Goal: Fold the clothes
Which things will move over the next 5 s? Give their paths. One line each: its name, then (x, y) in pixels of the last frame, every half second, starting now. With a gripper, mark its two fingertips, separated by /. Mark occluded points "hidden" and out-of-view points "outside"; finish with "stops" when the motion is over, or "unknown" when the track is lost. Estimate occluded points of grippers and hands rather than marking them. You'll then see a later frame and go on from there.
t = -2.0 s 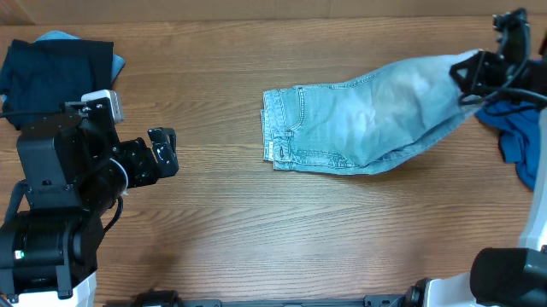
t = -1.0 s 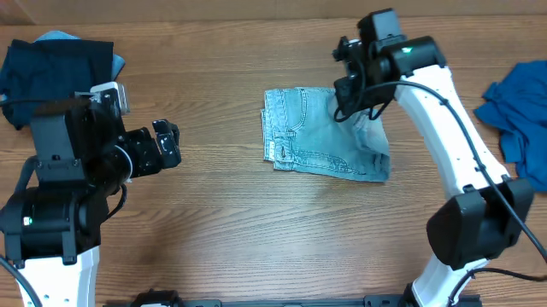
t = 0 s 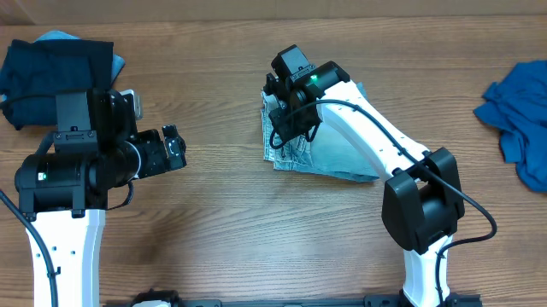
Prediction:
robot's left gripper: (138, 157)/(185, 144) (138, 157)/(185, 144) (138, 158)/(185, 145) (138, 160)/(186, 147) (138, 159)/(185, 146) (138, 159)/(186, 146) (156, 152)/(202, 146) (195, 143)/(241, 149) (194, 140)/(241, 146) stops
robot's right gripper: (282, 132)/(283, 132) (284, 98)/(299, 94) (281, 117)/(285, 117) (286, 106)/(299, 108) (323, 131)/(340, 135) (326, 150)/(342, 153) (341, 104)/(368, 109) (362, 117)/(397, 133) (365, 144)/(389, 156) (354, 157)/(379, 171) (353, 173)/(361, 178)

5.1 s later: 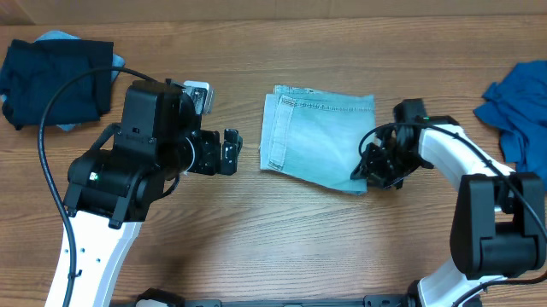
light blue jeans: (319, 137) (285, 136) (285, 136) (284, 136) (284, 136) (268, 141) (239, 139) stops
robot's left gripper: (194, 136)/(241, 142) (194, 135)/(241, 141) (194, 134)/(241, 141) (190, 129)/(239, 135) (176, 117)/(230, 125) (172, 117)/(226, 123) (168, 123)/(223, 129) (148, 164)/(199, 150) (183, 193)/(207, 164) (212, 210)/(220, 179) (204, 207)/(212, 175)
robot's right gripper: (350, 177)/(357, 182) (272, 185)/(286, 191) (247, 200)/(267, 201) (332, 129)/(358, 134) (334, 147)/(349, 151) (305, 174)/(308, 175) (230, 185)/(247, 188) (282, 136)/(299, 143) (382, 81)/(409, 89) (383, 84)/(410, 92) (382, 86)/(409, 94)

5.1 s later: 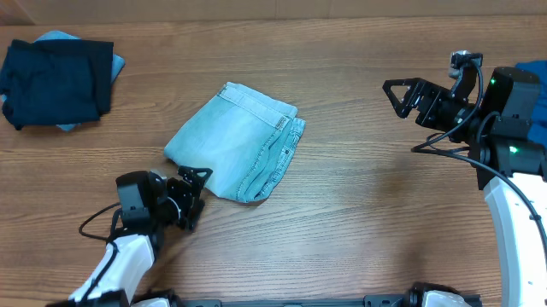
light blue jeans: (238, 142) (241, 139) (242, 136) (238, 129) (195, 89) (140, 41) (89, 16) (42, 9) (46, 12) (49, 10) (53, 4)
robot's left gripper: (204, 203)/(211, 172) (219, 175)/(228, 151) (221, 171)/(222, 168) (221, 134)/(222, 133) (211, 66)/(212, 66) (106, 10)/(106, 9) outside outside outside outside outside
robot's right gripper: (382, 86)/(409, 95) (382, 86)/(409, 95) (382, 87)/(409, 95) (382, 87)/(409, 97) (382, 87)/(409, 97) (382, 88)/(409, 97) (381, 88)/(408, 98) (379, 97)/(406, 109) (376, 110)/(402, 125) (375, 113)/(401, 128) (372, 115)/(396, 131)

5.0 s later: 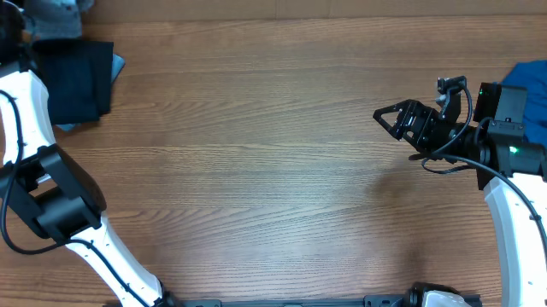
light blue jeans: (53, 4) (69, 23) (66, 42) (54, 59) (51, 64) (50, 68) (48, 71) (48, 72) (52, 76) stops
robot's left gripper: outside outside (32, 20)/(32, 19) (17, 77)/(18, 75) (16, 93)/(18, 84) (9, 109)/(18, 78) (7, 58)/(22, 44) (44, 26)/(44, 26) (66, 60)/(66, 60) (38, 50)/(39, 49) (19, 77)/(21, 76)
robot's right gripper: (372, 115)/(396, 131) (371, 116)/(394, 131) (371, 115)/(395, 131) (371, 115)/(395, 131) (371, 115)/(395, 131) (371, 116)/(394, 132) (371, 116)/(394, 132) (371, 117)/(394, 133) (369, 126)/(392, 144) stops

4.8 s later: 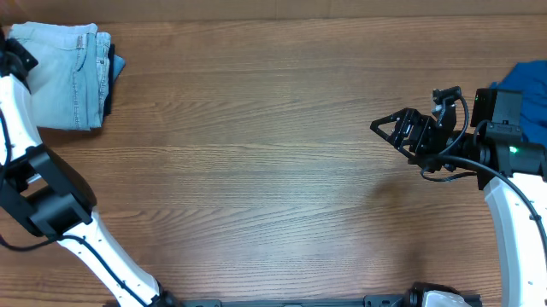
robot's left gripper: (2, 61)/(4, 60) (19, 74)/(20, 74) (57, 32)/(59, 31) (51, 52)/(71, 42) (14, 43)/(74, 21) (185, 82)/(244, 102) (186, 93)/(243, 113) (192, 92)/(246, 112) stops
robot's right gripper: (369, 126)/(392, 144) (369, 128)/(392, 147) (368, 130)/(391, 149) (369, 130)/(392, 150) (373, 114)/(405, 118) (368, 107)/(410, 84) (365, 120)/(405, 100) (365, 120)/(404, 100) (364, 120)/(404, 101) (382, 167)/(431, 151) (380, 194)/(423, 189)

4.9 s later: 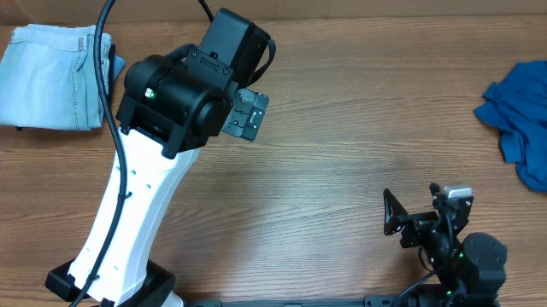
robot's left gripper: (192, 91)/(246, 112) (192, 91)/(246, 112) (192, 91)/(246, 112) (191, 91)/(245, 112) (166, 67)/(224, 90) (104, 79)/(169, 91) (144, 169)/(195, 179) (157, 188)/(203, 198) (158, 191)/(204, 200) stops
robot's right gripper: (382, 191)/(426, 185) (374, 197)/(414, 193) stops

